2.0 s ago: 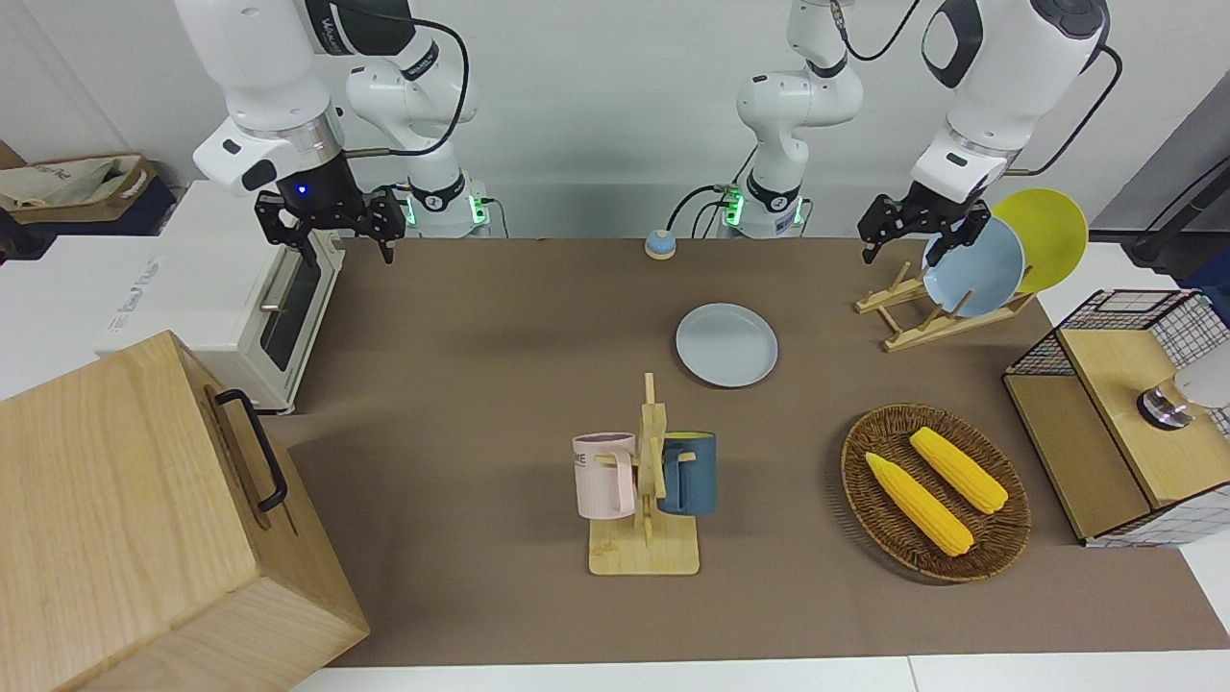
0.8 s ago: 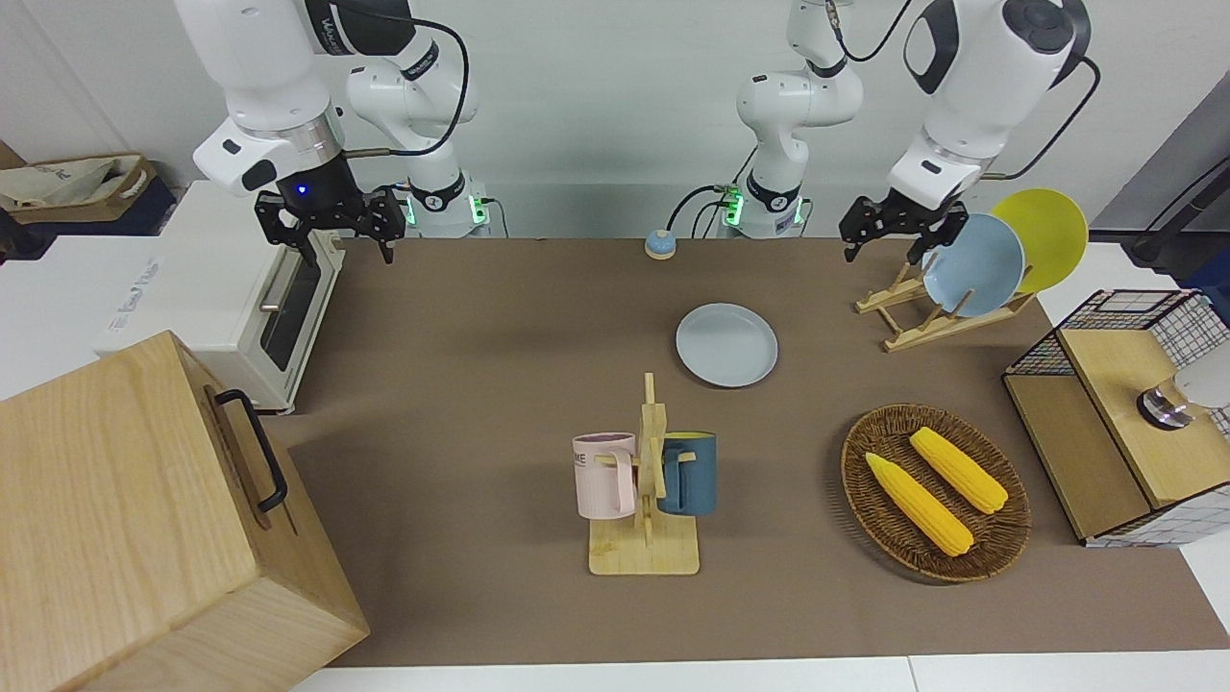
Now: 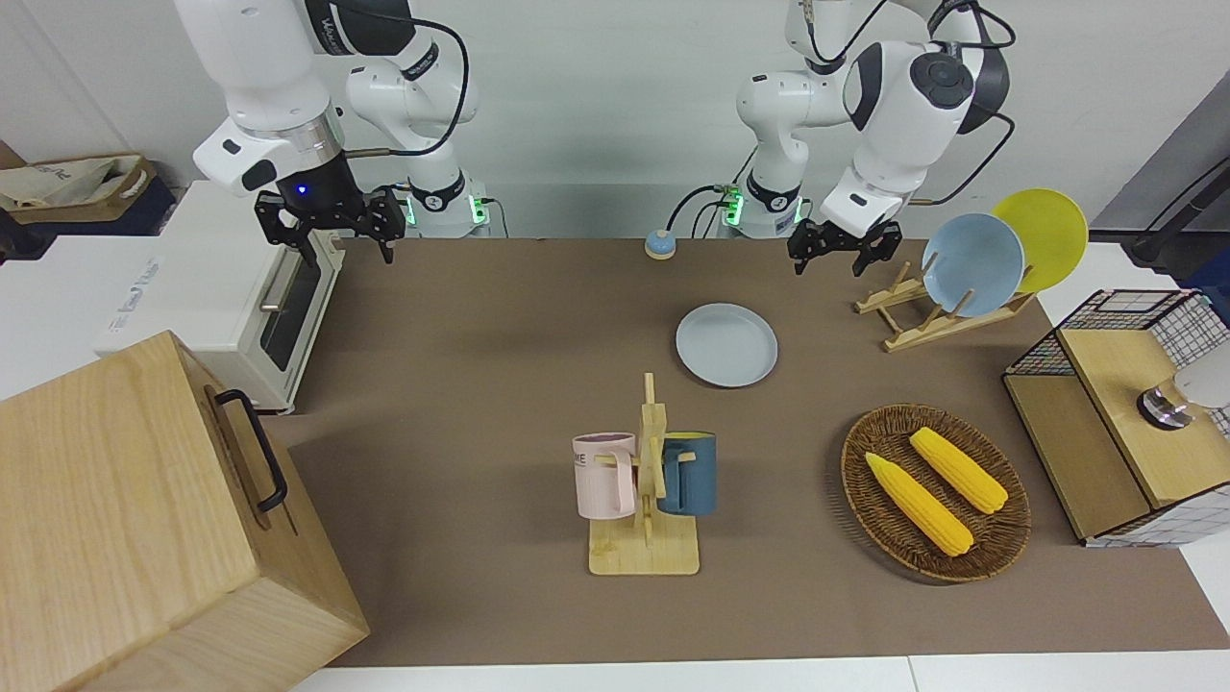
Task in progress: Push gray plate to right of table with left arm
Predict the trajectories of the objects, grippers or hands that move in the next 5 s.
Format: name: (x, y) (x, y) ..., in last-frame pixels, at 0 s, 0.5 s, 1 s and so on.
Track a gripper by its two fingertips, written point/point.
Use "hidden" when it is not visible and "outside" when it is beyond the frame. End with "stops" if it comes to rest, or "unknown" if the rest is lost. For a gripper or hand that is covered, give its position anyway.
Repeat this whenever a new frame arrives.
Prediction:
gray plate: (726, 344) (726, 344) (726, 344) (726, 344) (726, 344) (726, 344) (726, 343) (725, 342) (721, 342) (689, 340) (646, 345)
robot's left gripper: (799, 272)/(852, 273) (784, 288)/(835, 289) (772, 304)/(821, 303) (760, 318)/(807, 316) (749, 331)/(794, 329) (751, 335)/(791, 333) (764, 339)/(775, 338) (768, 340)/(770, 340) (764, 339)/(765, 339) (732, 339)/(733, 339) (690, 342)/(690, 342)

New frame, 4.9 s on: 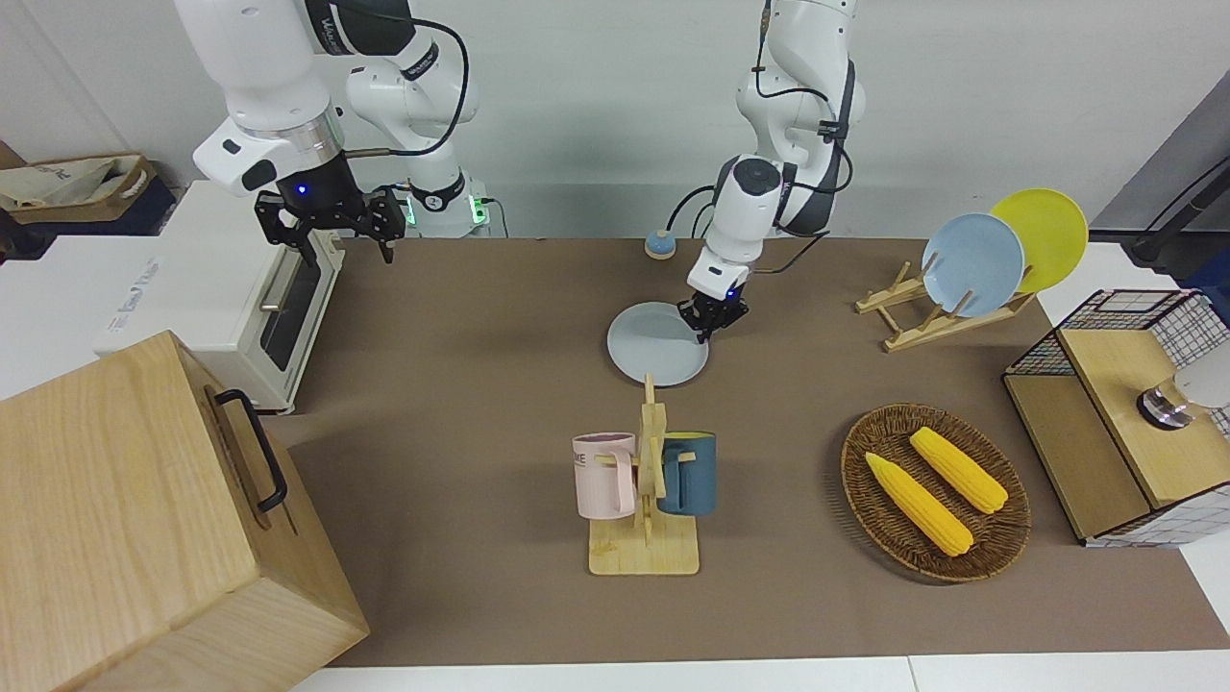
gray plate: (657, 344) (614, 346) (583, 348) (549, 350) (519, 348) (507, 348) (495, 348) stops
robot's left gripper: (701, 342)/(701, 342) (657, 341)/(658, 341) (629, 344)/(630, 344) (595, 343)/(596, 343) (563, 339)/(563, 339) (544, 339)/(545, 339) (530, 345)/(550, 341) (517, 346)/(561, 335) (527, 350)/(572, 339) (574, 346)/(622, 336) (634, 331)/(684, 323)

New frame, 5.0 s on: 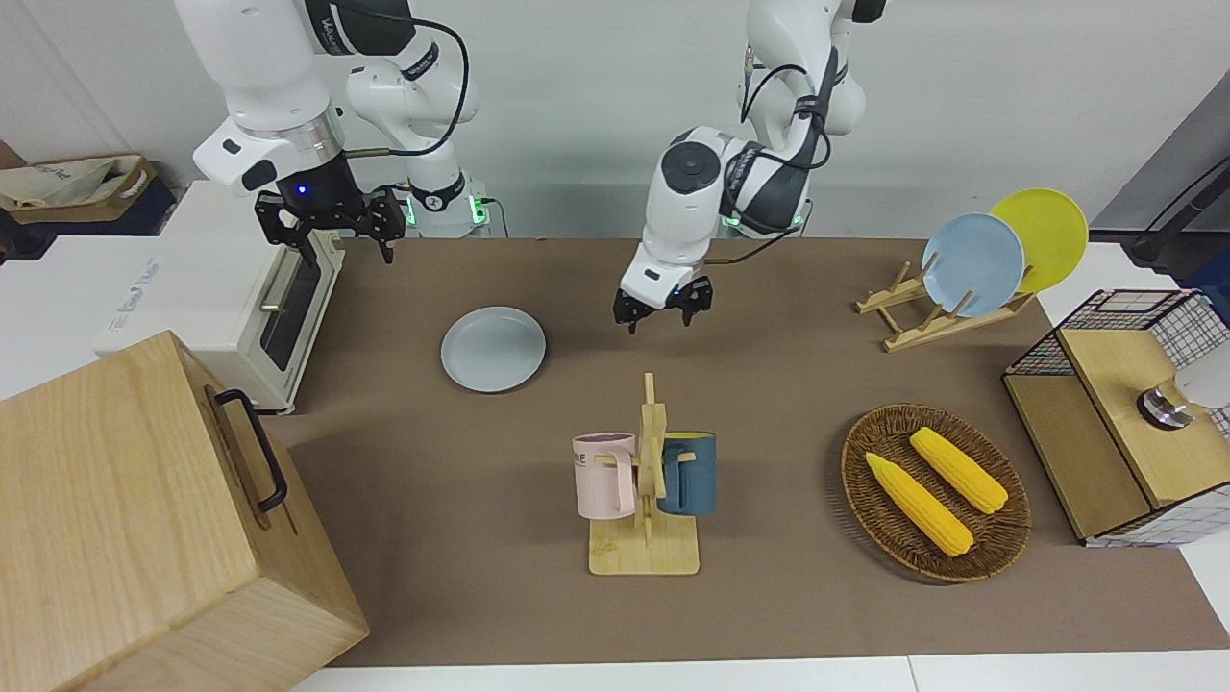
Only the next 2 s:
robot's left gripper: (634, 331)/(684, 323) (688, 311)/(740, 306) (755, 296)/(810, 295) (833, 271)/(890, 274) (859, 262)/(918, 264)

